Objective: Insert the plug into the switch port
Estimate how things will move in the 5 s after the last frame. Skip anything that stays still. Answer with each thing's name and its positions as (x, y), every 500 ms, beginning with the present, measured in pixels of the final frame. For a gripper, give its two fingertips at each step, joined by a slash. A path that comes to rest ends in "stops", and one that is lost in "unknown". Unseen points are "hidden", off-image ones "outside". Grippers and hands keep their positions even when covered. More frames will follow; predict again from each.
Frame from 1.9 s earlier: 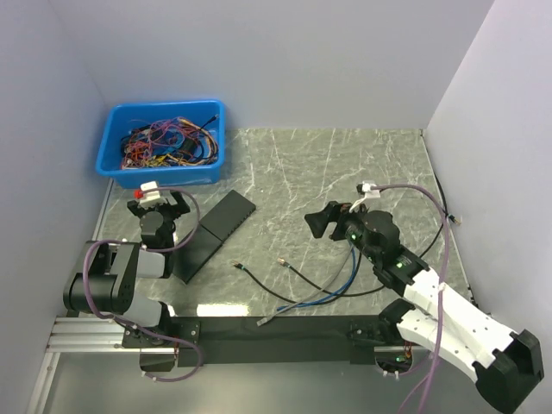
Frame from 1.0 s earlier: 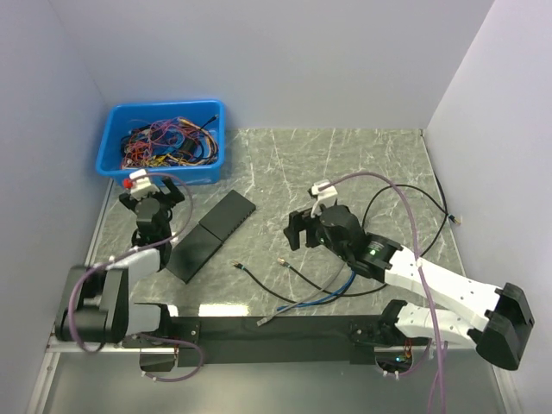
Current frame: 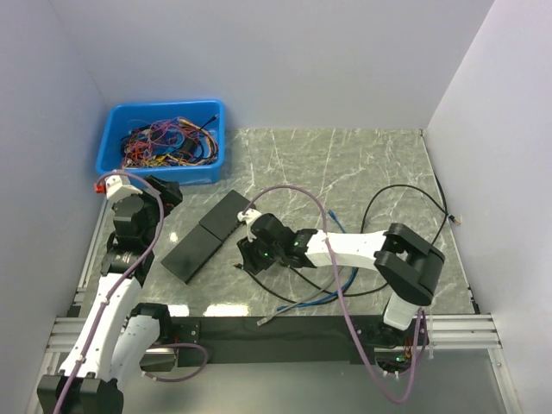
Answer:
black ethernet cable: (360, 250) (360, 250) (360, 250) (356, 245) (353, 245) stops
grey ethernet cable: (334, 278) (334, 278) (334, 278) (340, 287) stops
robot's left gripper: (154, 199)/(175, 182) (153, 202)/(175, 185) (159, 203)/(180, 188) (206, 202)/(221, 200) (234, 213)/(239, 218) (243, 220)/(247, 225) (247, 223)/(247, 223) (239, 216)/(239, 216) stops
robot's right gripper: (245, 268)/(254, 260) (238, 272)/(245, 266) (240, 269)/(241, 268) (253, 232)/(254, 231) (252, 235)/(252, 234) (250, 235)/(250, 234) (249, 235)/(252, 229) (249, 226)/(260, 214) (247, 229)/(255, 222) (242, 232)/(249, 224) (239, 231)/(246, 224)

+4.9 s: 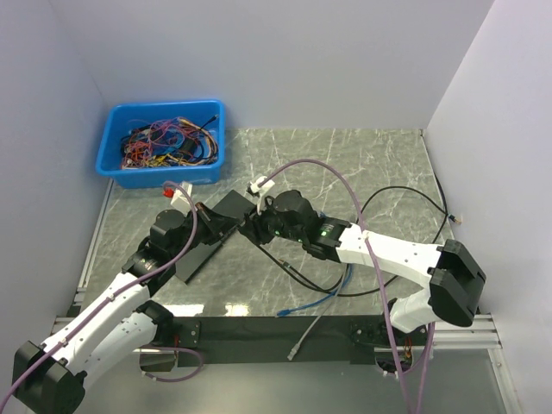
black ethernet cable: (350, 244) (350, 244) (350, 244) (354, 249) (353, 253) (351, 256) stops
robot's left gripper: (237, 220)/(238, 220) (237, 220)/(237, 220) (232, 222)/(238, 219) (193, 233)/(215, 218) (169, 242)/(187, 222) (175, 246)/(189, 225) (182, 250)/(194, 230) stops
robot's right gripper: (240, 231)/(246, 224) (239, 232)/(244, 227) (240, 231)/(241, 230) (244, 251)/(245, 250) (231, 272)/(233, 270) (226, 277)/(227, 275) (227, 277)/(229, 276) (224, 276)/(225, 275) stops

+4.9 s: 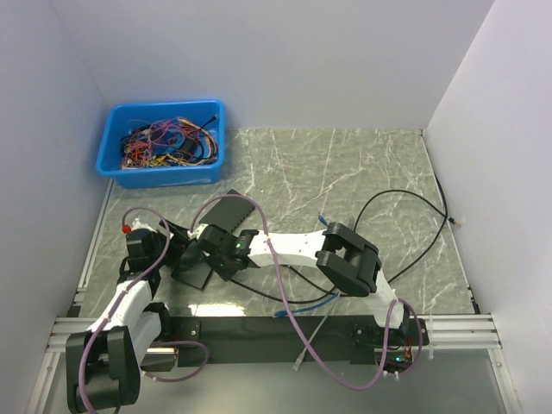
black ethernet cable: (348, 257) (348, 257) (348, 257) (348, 256) (348, 255) (348, 255) (348, 255) (349, 253) (352, 249) stops
robot's left gripper: (184, 249)/(196, 232) (184, 246)/(197, 229) (187, 241)/(194, 231) (188, 241)/(194, 233) (188, 241)/(194, 233) (191, 239)/(195, 233) (194, 238)/(198, 232) (194, 238)/(199, 232) (194, 238)/(199, 233) (192, 238)/(198, 231) (185, 243)/(198, 228)
robot's right gripper: (223, 275)/(224, 273) (224, 271)/(225, 270) (223, 274)/(224, 272) (225, 271)/(226, 269) (225, 267)/(226, 265) (225, 267)/(226, 265) (225, 265)/(227, 263) (227, 262)/(228, 260) (228, 258)/(229, 256) (225, 257)/(226, 256) (217, 253)/(221, 245)

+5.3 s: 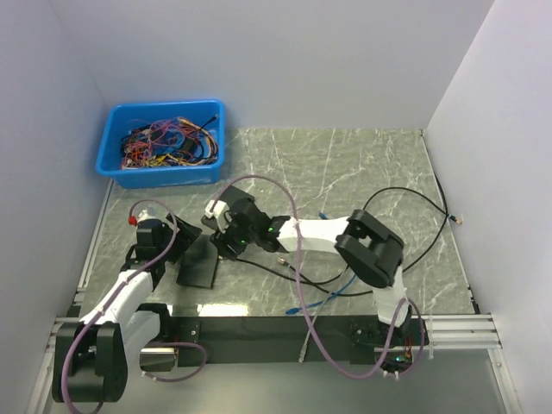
blue ethernet cable: (354, 277) (354, 277) (354, 277) (354, 277) (360, 320) (342, 306) (316, 287) (298, 281) (291, 284) (284, 285) (284, 280)
grey ethernet cable: (334, 290) (334, 290) (334, 290) (334, 290) (329, 290) (337, 287) (346, 285) stops
robot's left gripper: (185, 246)/(199, 230) (180, 241)/(194, 225) (183, 238)/(197, 224) (185, 240)/(198, 226) (185, 240)/(198, 226) (185, 236)/(197, 224) (205, 233)/(214, 223) (218, 238)/(226, 229) (223, 233)/(224, 232) (223, 232)/(225, 231) (227, 221)/(229, 220)
robot's right gripper: (218, 254)/(226, 239) (241, 234)/(258, 217) (273, 303)/(291, 284) (292, 316)/(310, 298) (300, 317)/(301, 316) (291, 301)/(291, 301) (254, 270)/(254, 270) (230, 257)/(230, 257) (228, 253)/(228, 253) (224, 255)/(232, 247) (246, 232)/(253, 224)

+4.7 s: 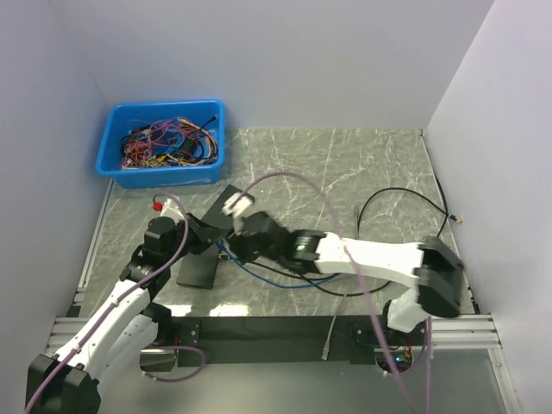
blue ethernet cable: (280, 285) (287, 275) (285, 274) (284, 273) (283, 273) (283, 273) (283, 273) (283, 273) (303, 282) (314, 289) (309, 292)
robot's left gripper: (223, 231)/(225, 230) (231, 216)/(232, 216) (232, 215)/(233, 215) (233, 217)/(234, 218) (233, 218)/(234, 220) (233, 218)/(234, 219) (232, 217)/(233, 218) (224, 213)/(233, 219) (200, 219)/(216, 209) (178, 236)/(194, 218) (183, 252)/(197, 233)
robot's right gripper: (231, 247)/(242, 236) (237, 249)/(241, 240) (232, 258)/(233, 250) (232, 247)/(233, 239) (228, 241)/(230, 233) (228, 241)/(229, 237) (227, 240)/(227, 239) (231, 238)/(231, 237) (245, 243)/(245, 242) (238, 273)/(239, 272) (229, 277)/(229, 276)

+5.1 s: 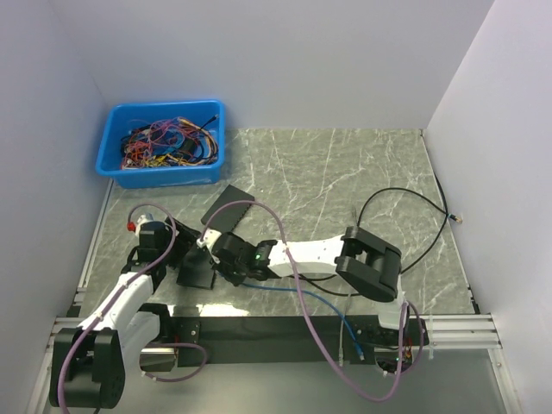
black network switch: (199, 261) (199, 261) (198, 263) (199, 264) (199, 264) (199, 264) (199, 264) (202, 263) (204, 262) (204, 262) (211, 261)
robot's left gripper: (184, 251)/(198, 233) (186, 250)/(199, 233) (186, 249)/(199, 232) (186, 249)/(199, 232) (186, 249)/(199, 232) (186, 248)/(199, 231) (186, 247)/(198, 231) (191, 248)/(201, 232) (191, 248)/(201, 231) (190, 248)/(200, 232) (197, 249)/(208, 234)
robot's right gripper: (228, 278)/(228, 277) (229, 277)/(230, 276) (225, 280)/(226, 279) (222, 287)/(223, 286) (221, 286)/(222, 284) (221, 288)/(222, 286) (220, 287)/(221, 286) (223, 283)/(224, 282) (223, 284)/(224, 283) (223, 285)/(224, 284) (233, 281)/(234, 280)

